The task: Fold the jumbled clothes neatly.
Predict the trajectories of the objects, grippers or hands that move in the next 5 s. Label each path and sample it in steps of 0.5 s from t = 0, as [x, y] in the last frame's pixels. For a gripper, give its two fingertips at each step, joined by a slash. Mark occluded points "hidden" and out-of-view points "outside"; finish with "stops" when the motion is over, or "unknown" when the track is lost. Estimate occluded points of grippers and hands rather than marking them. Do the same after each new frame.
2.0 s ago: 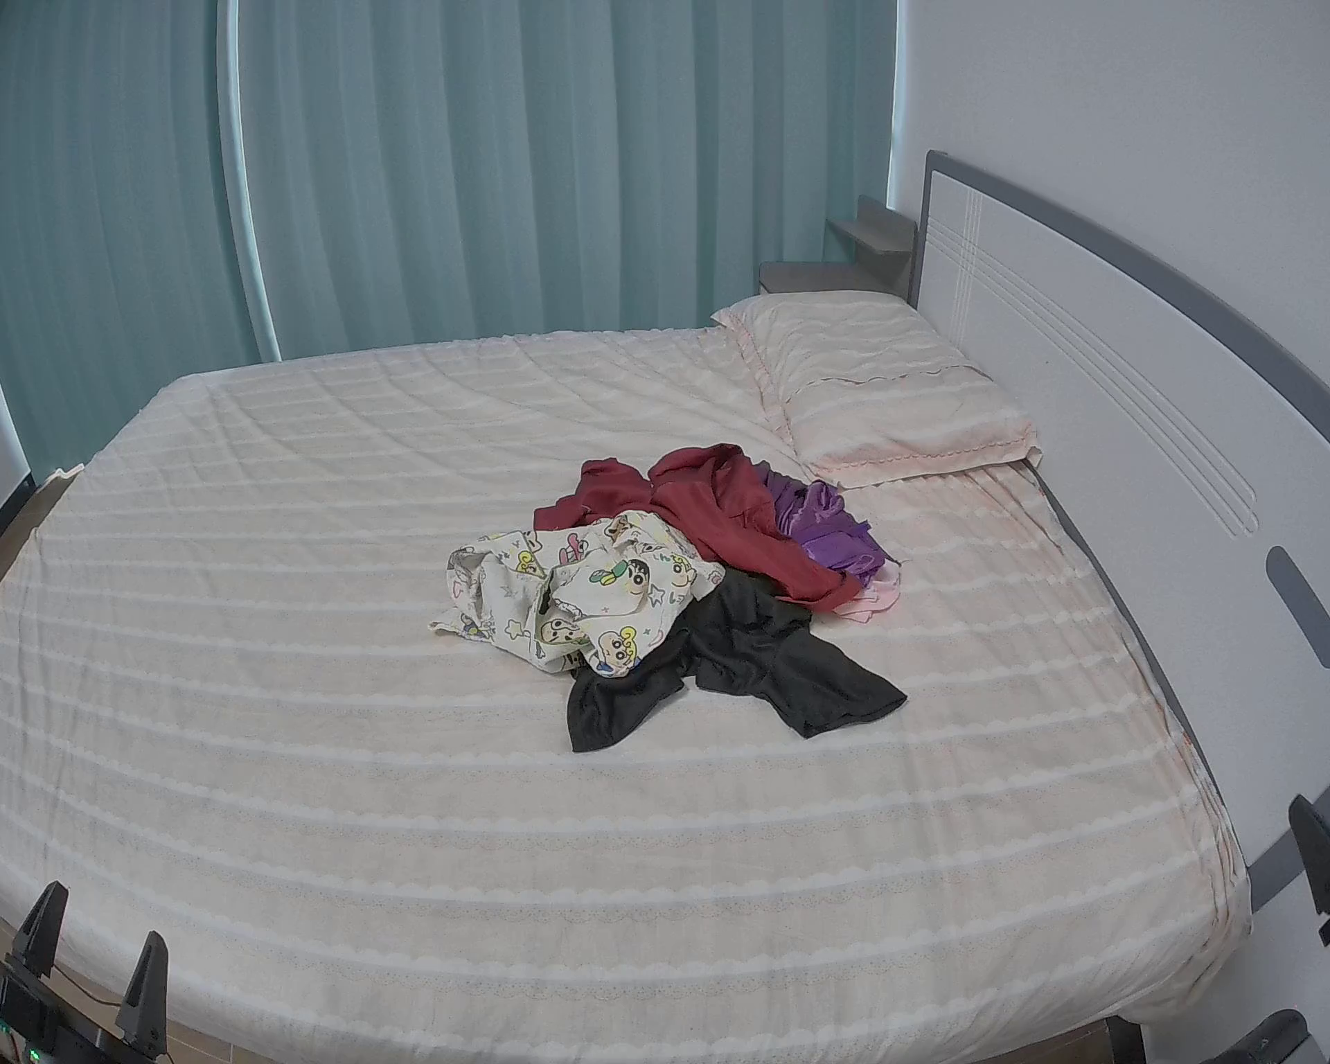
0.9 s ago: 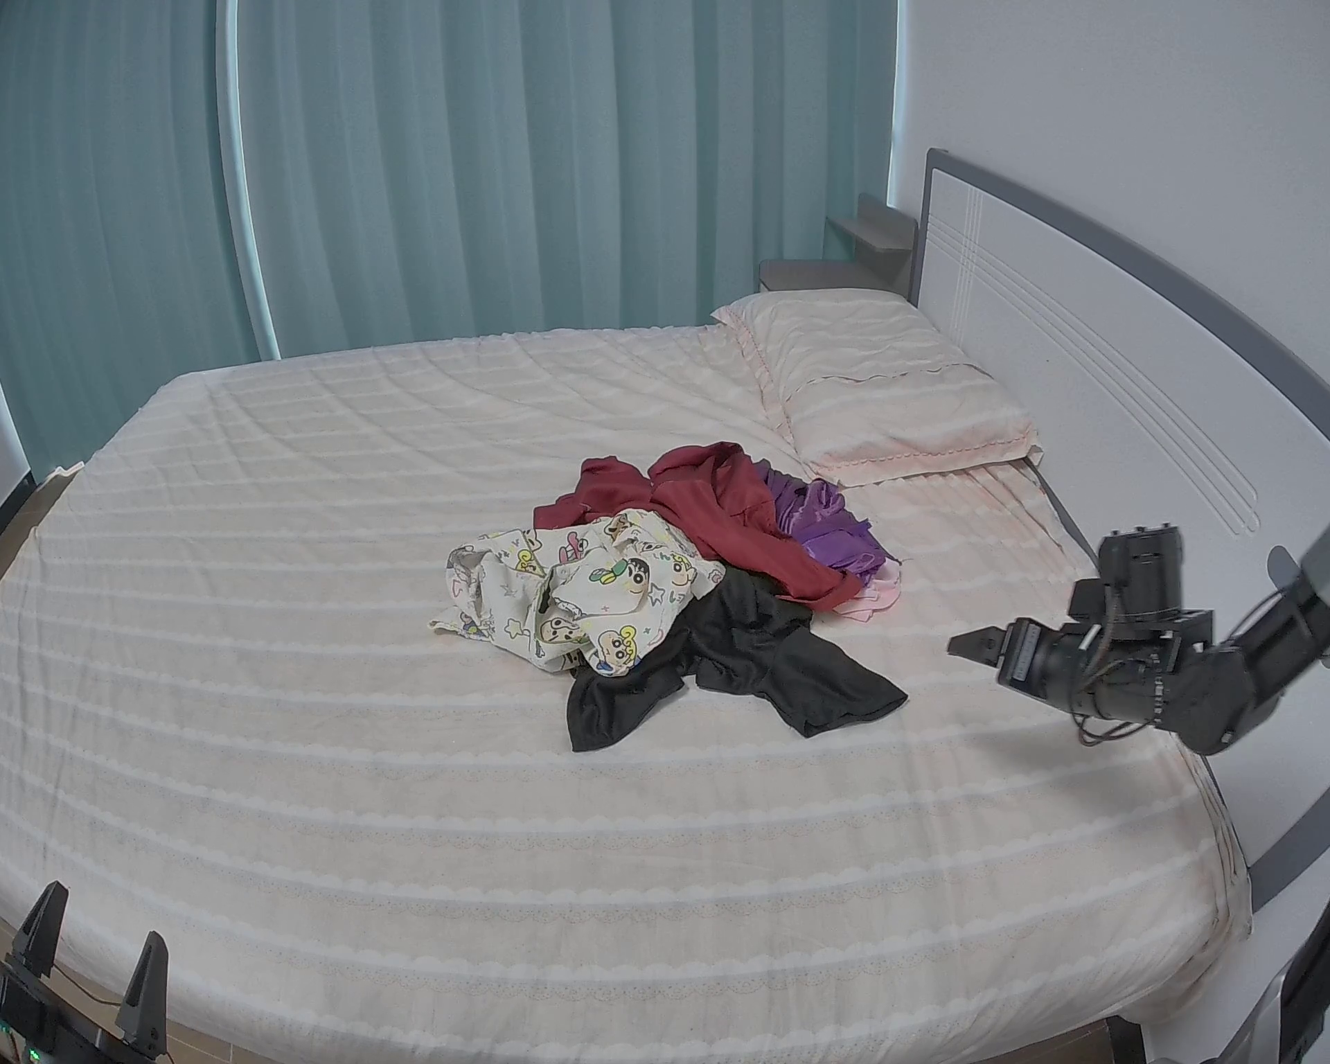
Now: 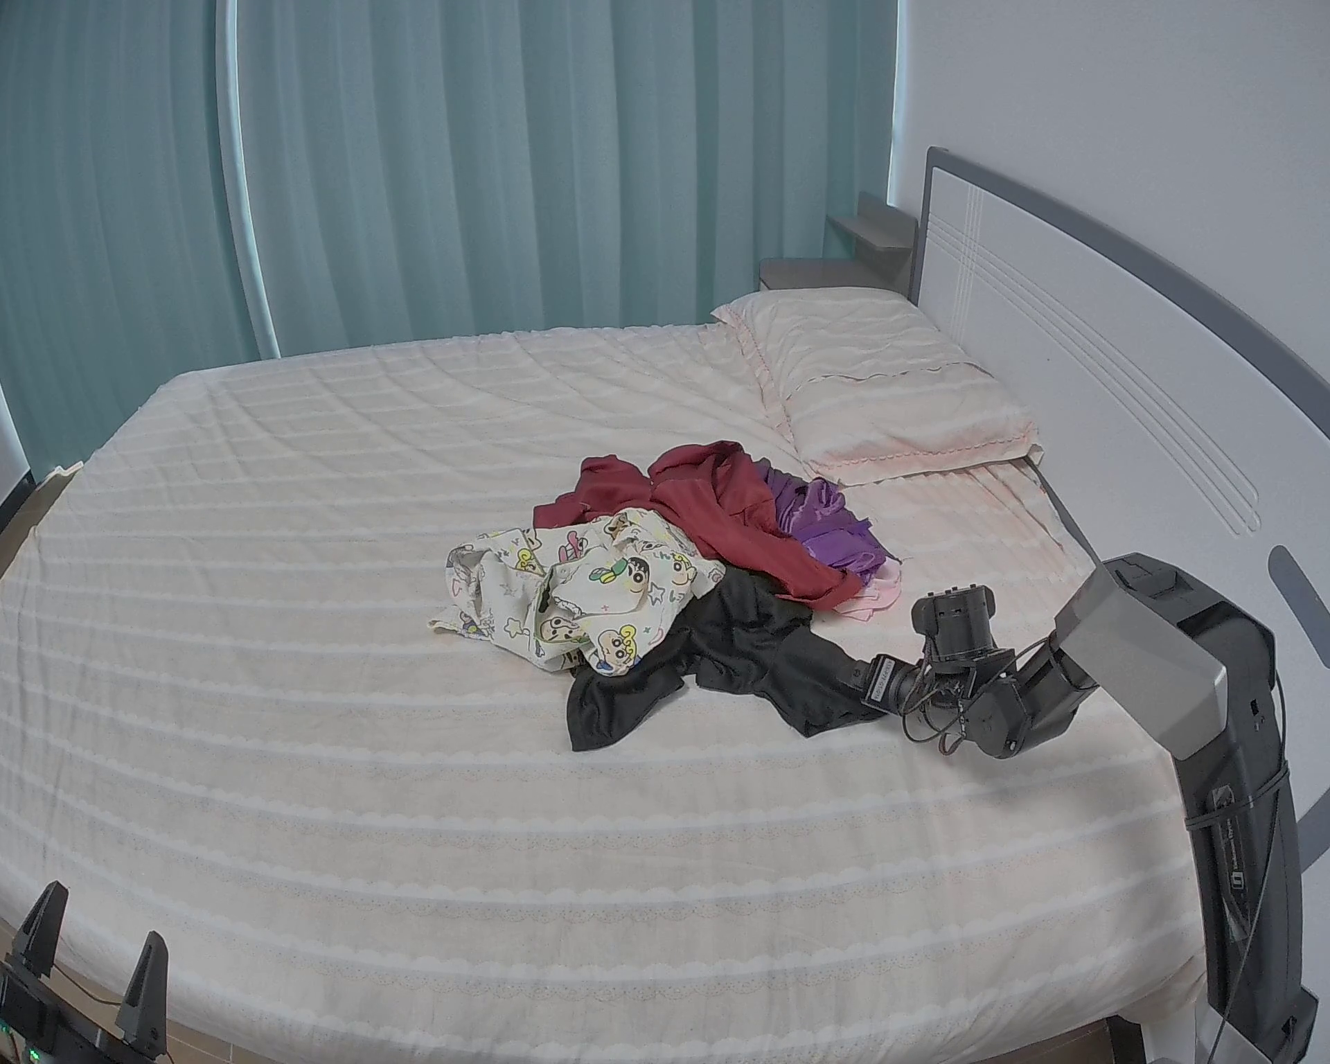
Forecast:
black T-shirt: [731, 653] [731, 653] [734, 653] [747, 679] [760, 705] [771, 718] [781, 723] [792, 728] stops
robot's left gripper: [62, 886]/[154, 934] [62, 886]/[154, 934] [62, 886]/[155, 934] [62, 886]/[154, 934] [62, 885]/[157, 936] [55, 802]/[138, 861] [245, 818]/[342, 879] [395, 819]/[496, 834] [503, 749]/[597, 740] [539, 728]/[624, 711] [585, 729]/[648, 715]
robot's right gripper: [846, 672]/[916, 701] [792, 669]/[864, 694] [824, 688]/[830, 690] [853, 746]/[859, 748] [902, 778]/[906, 780] [950, 759]/[954, 760] [972, 754]/[975, 756] [1005, 766]/[1009, 767] [1005, 767]/[1009, 768] [1007, 750]/[1010, 751] [1015, 745]/[1018, 746]

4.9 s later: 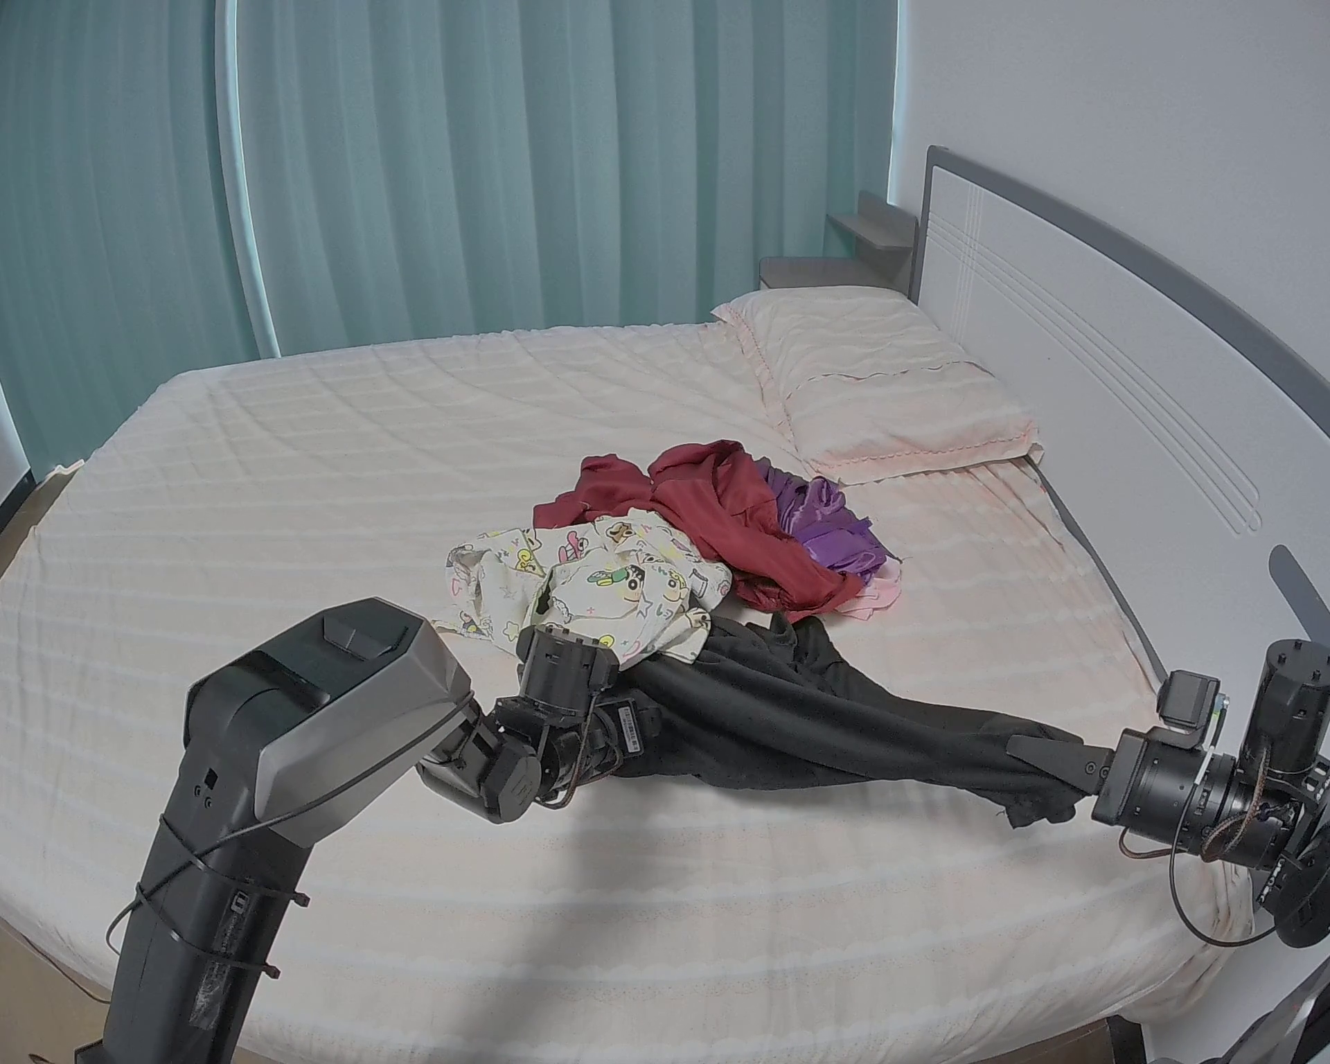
black T-shirt: [796, 723] [800, 740] [773, 740] [757, 744] [740, 749] [725, 750] [716, 739] [713, 734] [708, 741] [719, 746] [739, 760]
white cartoon-print garment: [584, 592] [584, 592] [584, 596] [586, 591] [588, 586] [591, 577] [601, 556] [634, 553] [704, 553] [775, 550] [847, 548]
robot's left gripper: [570, 731]/[652, 714] [594, 768]/[599, 766] [605, 709]/[612, 707] [539, 620]/[546, 617] [511, 703]/[517, 700] [508, 711]/[514, 708] [502, 694]/[508, 691] [481, 682]/[487, 678] stops
robot's right gripper: [1014, 740]/[1017, 742] [1005, 755]/[1008, 756] [957, 714]/[961, 714] [945, 517]/[947, 519] [944, 607]/[947, 610] [944, 611]/[946, 613] [942, 606]/[944, 609] [933, 588]/[935, 590] [925, 581]/[928, 583] [909, 591]/[912, 593] [900, 599]/[903, 601]

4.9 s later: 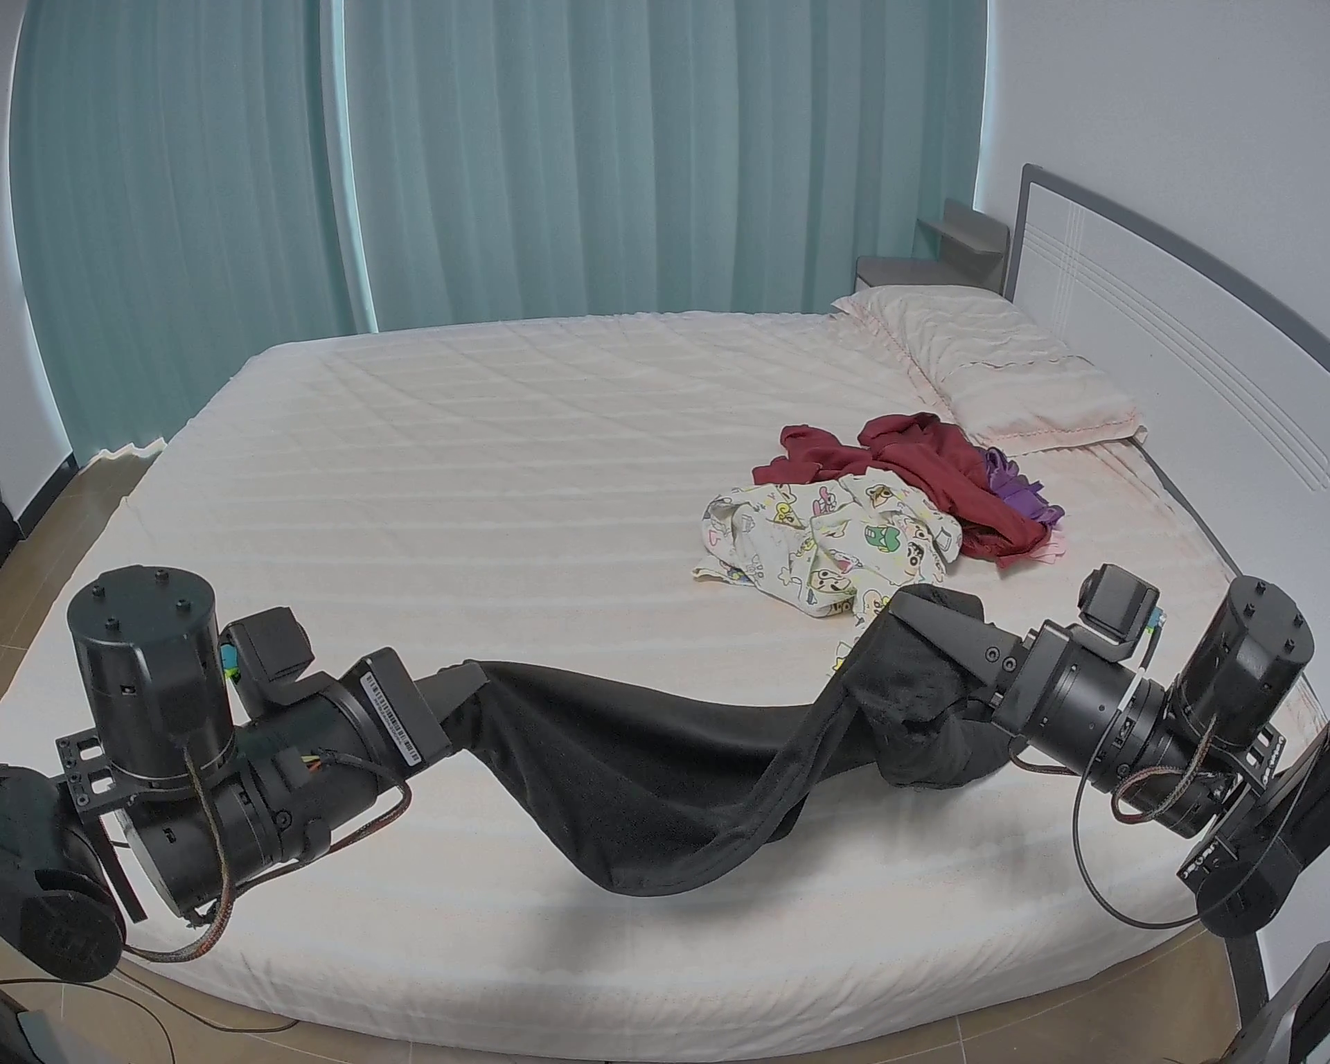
black T-shirt: [736, 759] [752, 767] [755, 777] [759, 788] [762, 798] [764, 808] [744, 755] [717, 686] [715, 739] [713, 793] [719, 827]
white cartoon-print garment: [833, 549] [900, 547] [941, 546] [981, 545] [999, 533] [982, 503] [979, 497] [979, 497] [994, 524] [1010, 552] [1016, 563]
robot's left gripper: [471, 678]/[477, 674] [470, 681]/[476, 677] [469, 683]/[475, 679] [461, 698]/[467, 694] [446, 731]/[451, 728] [360, 684]/[364, 680] [280, 541]/[283, 535] [337, 531]/[342, 525] [404, 552]/[409, 547] [443, 597]/[448, 593] [447, 635]/[495, 595]
robot's right gripper: [901, 600]/[904, 601] [896, 601]/[899, 603] [898, 601]/[900, 603] [939, 613]/[941, 615] [1005, 673]/[1007, 675] [1150, 595]/[1147, 596] [1235, 280]/[1233, 290] [1031, 315]/[1034, 322] [967, 391]/[971, 396] [945, 451]/[949, 456] [919, 498]/[942, 525]

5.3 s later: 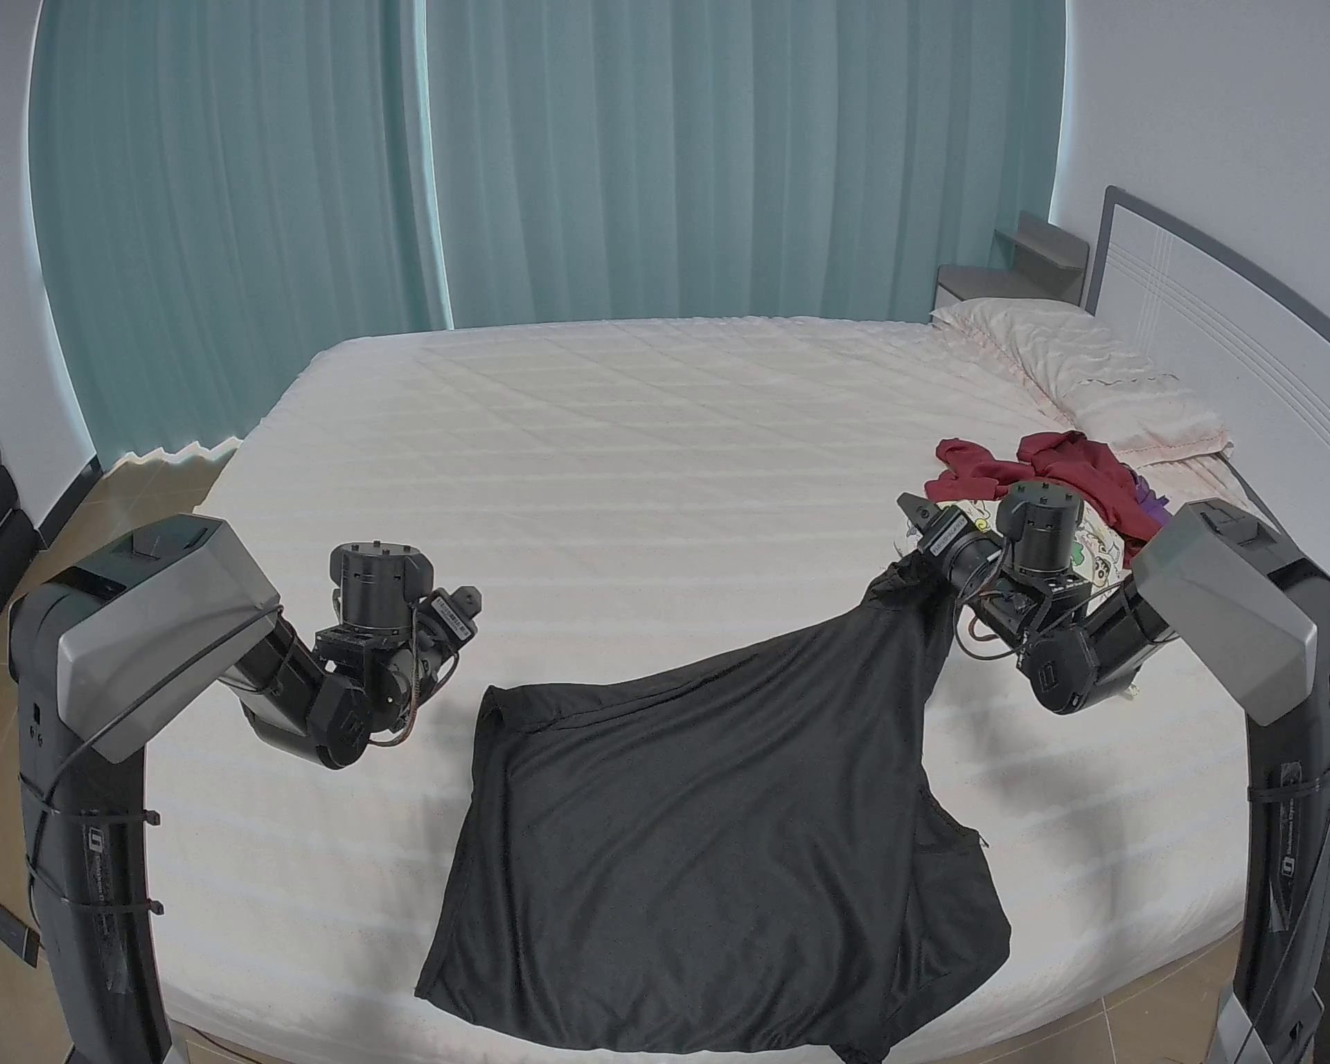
black T-shirt: [725, 840] [719, 852] [719, 852] [719, 852] [719, 852] [719, 852] [696, 836] [667, 817] [665, 814] [664, 812] [665, 787]
robot's left gripper: [406, 654]/[470, 596] [386, 703]/[448, 647] [410, 710]/[474, 654] [449, 671]/[515, 620] [491, 715]/[564, 682] [490, 707]/[557, 679] [455, 662]/[459, 659] [366, 609]/[370, 607] [329, 650]/[389, 608] [313, 727]/[378, 683] [313, 859]/[380, 816]
robot's right gripper: [907, 500]/[958, 556] [900, 601]/[962, 642] [945, 543]/[977, 617] [980, 639]/[1026, 697] [993, 675]/[1043, 724] [983, 678]/[1035, 724] [975, 679]/[1027, 724] [963, 670]/[1016, 715] [926, 712]/[982, 751] [924, 749]/[982, 782] [936, 781]/[994, 812]

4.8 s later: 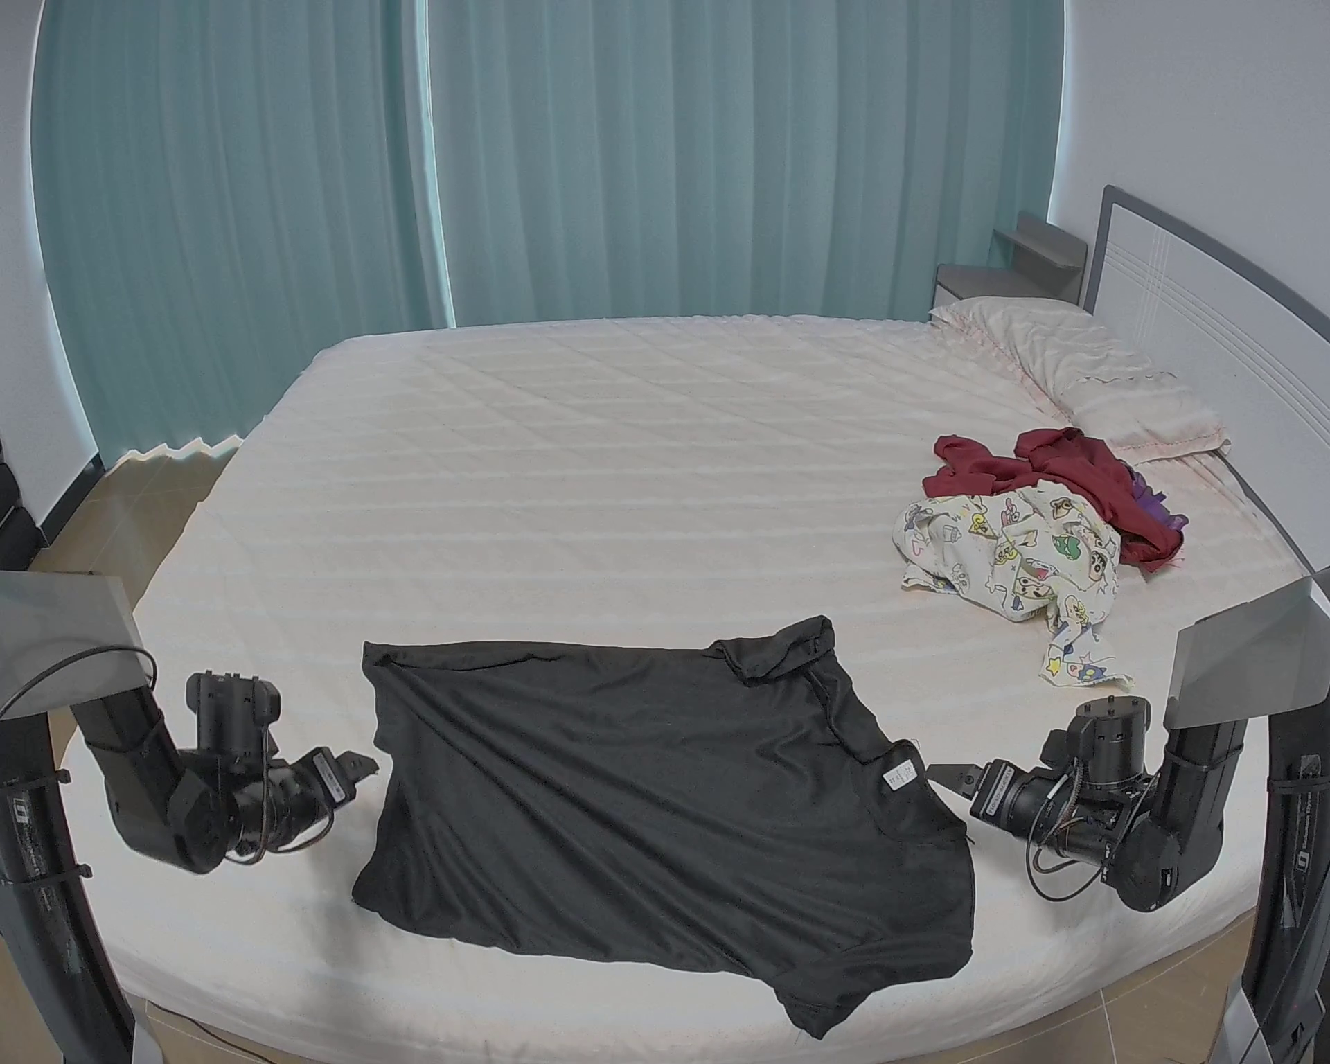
black T-shirt: [663, 810] [667, 752] [667, 744] [658, 750] [646, 756] [636, 750] [636, 729] stops
white cartoon-print garment: [1014, 559] [997, 530] stops
robot's left gripper: [307, 810]/[374, 767] [327, 880]/[393, 835] [350, 841]/[419, 794] [386, 855]/[393, 853] [328, 882]/[333, 880] [308, 886]/[312, 884] [307, 850]/[311, 848] [319, 834]/[323, 831] [323, 841]/[327, 839] stops
robot's right gripper: [931, 768]/[989, 800] [940, 790]/[997, 822] [932, 785]/[988, 818] [913, 808]/[972, 836] [907, 818]/[966, 845] [885, 818]/[939, 841] [922, 730]/[925, 732] [893, 691]/[926, 706] [889, 724]/[953, 751] [815, 832]/[887, 841] [833, 830]/[844, 832]

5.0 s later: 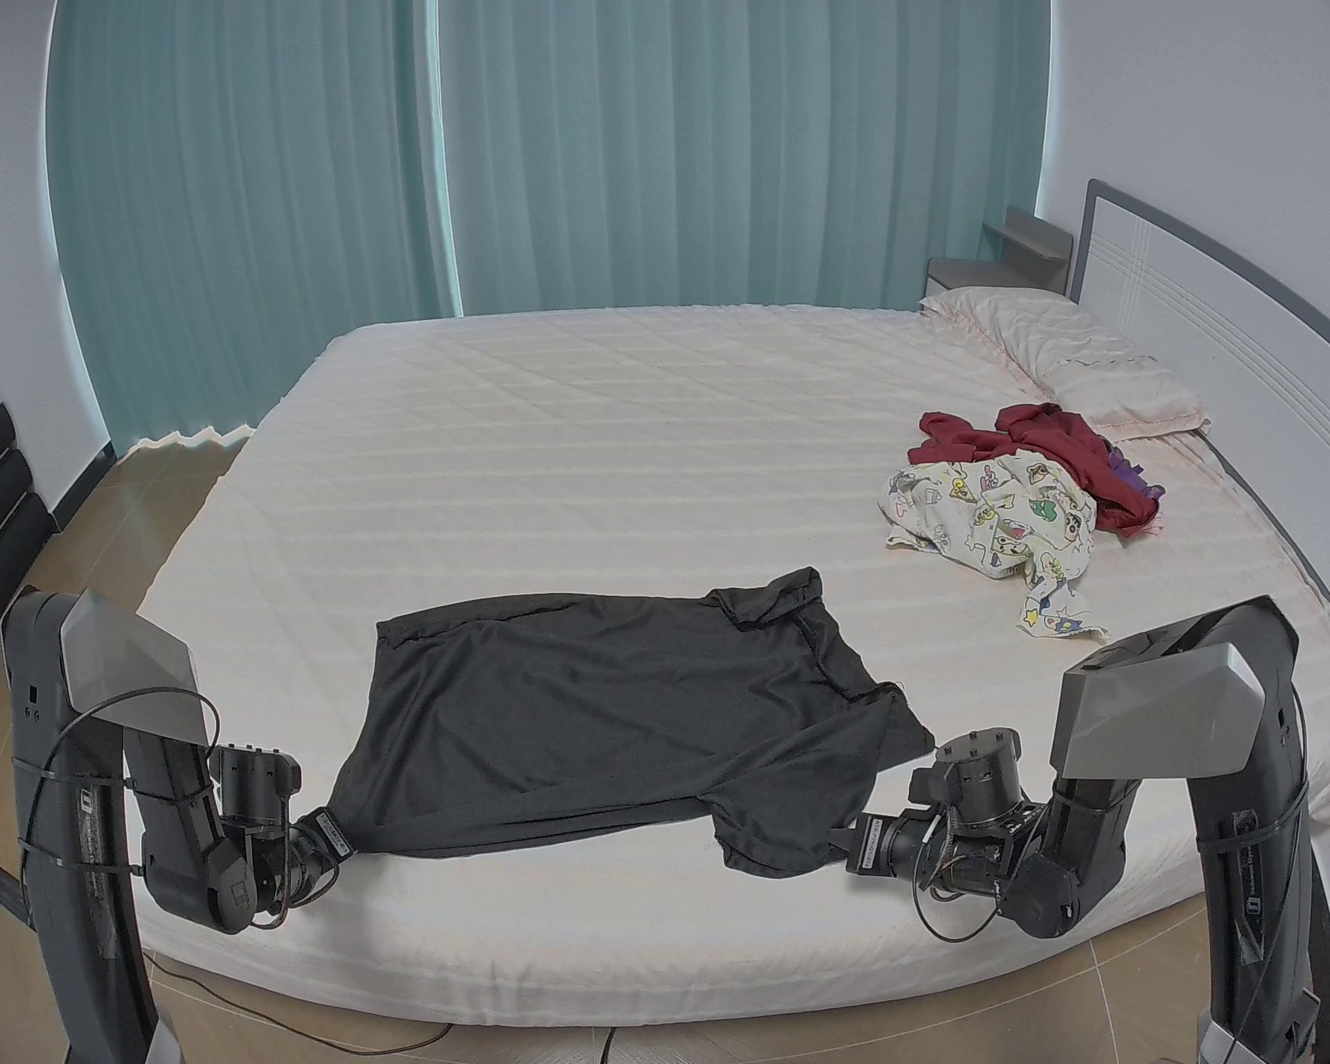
black T-shirt: [636, 721] [642, 742] [628, 779] [625, 788] [627, 786] [626, 802] [624, 832] [636, 845] [668, 849] [654, 867] [645, 877]
white cartoon-print garment: [995, 526] [995, 526] [995, 526] [995, 526] [995, 526] [1000, 534] [1009, 549] [1021, 556] [1044, 560] [1045, 568] [1043, 573]
robot's left gripper: [324, 845]/[327, 842] [321, 837]/[325, 835] [299, 893]/[303, 892] [288, 913]/[315, 909] [257, 898]/[339, 883] [249, 831]/[323, 799] [255, 826]/[330, 794] [261, 820]/[331, 782] [263, 824]/[333, 786] [267, 832]/[336, 792] [268, 836]/[336, 796]
robot's right gripper: [833, 830]/[844, 832] [893, 870]/[896, 871] [938, 954]/[942, 953] [927, 974]/[940, 970] [900, 926]/[974, 916] [924, 853]/[993, 857] [898, 802]/[967, 810] [874, 757]/[940, 776] [853, 695]/[914, 732] [819, 653]/[878, 698] [793, 658]/[854, 701]

